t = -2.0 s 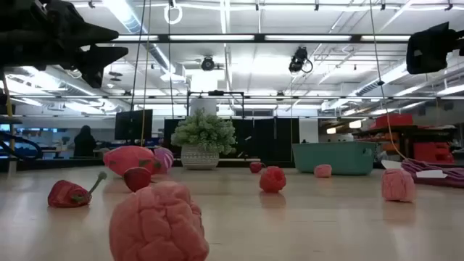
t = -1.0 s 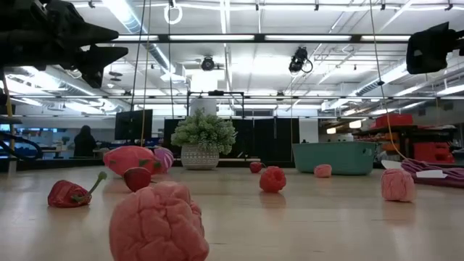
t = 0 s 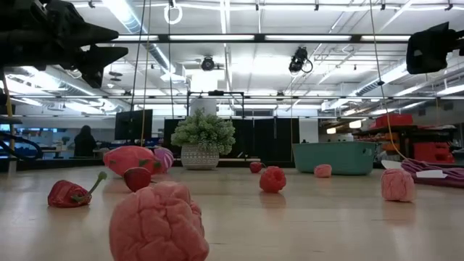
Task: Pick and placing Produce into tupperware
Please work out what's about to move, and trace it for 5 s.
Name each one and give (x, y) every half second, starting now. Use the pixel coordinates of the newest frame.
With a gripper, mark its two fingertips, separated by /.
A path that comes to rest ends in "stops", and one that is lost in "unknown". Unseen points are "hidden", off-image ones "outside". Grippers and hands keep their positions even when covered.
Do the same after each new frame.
robot's left gripper: (127, 51)/(117, 36) (127, 51)/(117, 36) (127, 51)/(117, 36) (126, 59)/(117, 43) (117, 93)/(111, 82) (118, 93)/(109, 83) (134, 64)/(126, 52) (130, 111)/(116, 101) (143, 137)/(128, 133) (139, 144)/(127, 140) (139, 166)/(128, 168)

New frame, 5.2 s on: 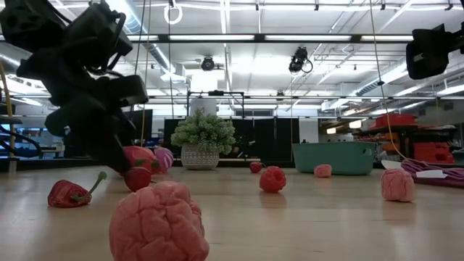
pink plush dragon fruit: (133, 161) (135, 160) (183, 103) (261, 57) (316, 94) (326, 135) hidden hidden hidden hidden hidden
robot's left gripper: (141, 173)/(130, 177) (147, 171)/(140, 172) (194, 121)/(191, 116) (269, 40)/(280, 26) (327, 105)/(343, 99) (327, 142)/(343, 138) (323, 145)/(342, 141) (315, 82)/(327, 71) outside outside outside
robot's right gripper: outside/(417, 33) outside/(417, 32) outside/(417, 31) outside/(416, 15) outside/(410, 11) outside/(410, 11) outside/(410, 11) outside outside outside/(355, 3) outside

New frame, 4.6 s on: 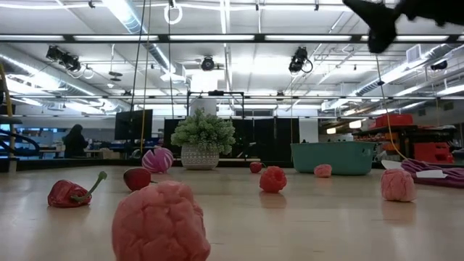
pink wrinkled plush fruit: (323, 171) (323, 171) (323, 171) (323, 171) (323, 171) (319, 159) (313, 140) (307, 120) (321, 122) (334, 130) (329, 128)
robot's right gripper: outside outside (300, 115)/(310, 118) (294, 164)/(313, 157) (309, 170)/(330, 163) (311, 178)/(331, 172) (313, 179)/(327, 175) (302, 151)/(310, 149) (325, 115)/(332, 114) (331, 134)/(338, 130) (324, 144)/(331, 140)

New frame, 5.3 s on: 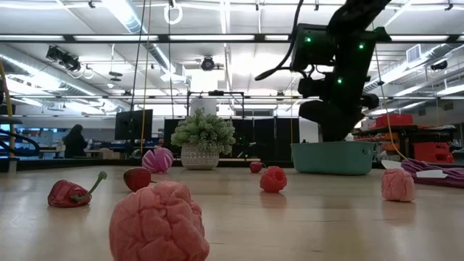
dark red cherry: (256, 167) (256, 167) (256, 167) (256, 167) (255, 167) (255, 167) (249, 167) (244, 167) (244, 167) (244, 167) (248, 167)
robot's right gripper: (326, 149)/(336, 145) (284, 103)/(295, 106) (240, 123)/(250, 124) (248, 162)/(261, 161) (248, 165)/(260, 164) (247, 166)/(259, 166) (246, 167)/(254, 166) (227, 132)/(231, 129) (237, 143)/(243, 142) (238, 167)/(245, 164) (240, 172)/(248, 169)

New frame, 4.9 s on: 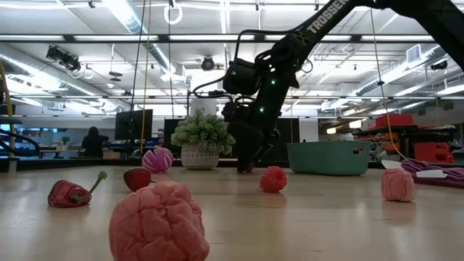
robot's left gripper: outside outside outside outside outside outside outside (137, 41)/(135, 38) (112, 98)/(107, 99) (150, 129)/(145, 135) (161, 146)/(162, 153)
robot's right gripper: (239, 175)/(247, 172) (249, 174)/(255, 171) (249, 173)/(253, 171) (254, 124)/(258, 125) (312, 109)/(317, 108) (330, 152)/(337, 151) (294, 114)/(302, 119) (320, 61)/(320, 80) (322, 15)/(318, 39) (308, 23)/(308, 43) (299, 32)/(300, 49)

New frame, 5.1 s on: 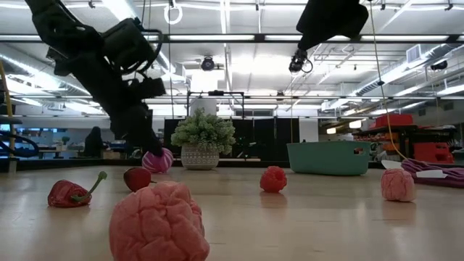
purple striped plush onion: (158, 160) (166, 160) (170, 159) (194, 130) (252, 90) (312, 107) (313, 129) hidden hidden hidden hidden
pink wrinkled plush fruit: (398, 186) (398, 186) (398, 186) (398, 186) (398, 186) (398, 186) (398, 186) (398, 186) (398, 186) (398, 186) (447, 191)
robot's left gripper: (160, 149)/(161, 155) (166, 164)/(168, 172) (170, 163)/(172, 170) (185, 150)/(189, 152) (263, 78)/(274, 67) (309, 116)/(324, 110) (306, 141)/(320, 137) (304, 142)/(319, 139) (287, 78)/(299, 72) outside (207, 4)/outside
robot's right gripper: (299, 32)/(300, 49) (300, 33)/(301, 50) (300, 33)/(301, 50) (295, 36)/(297, 50) (288, 38)/(294, 50) (461, 38)/(454, 59) outside outside (459, 16)/(455, 41) (406, 144)/(390, 141) (392, 201)/(386, 186)

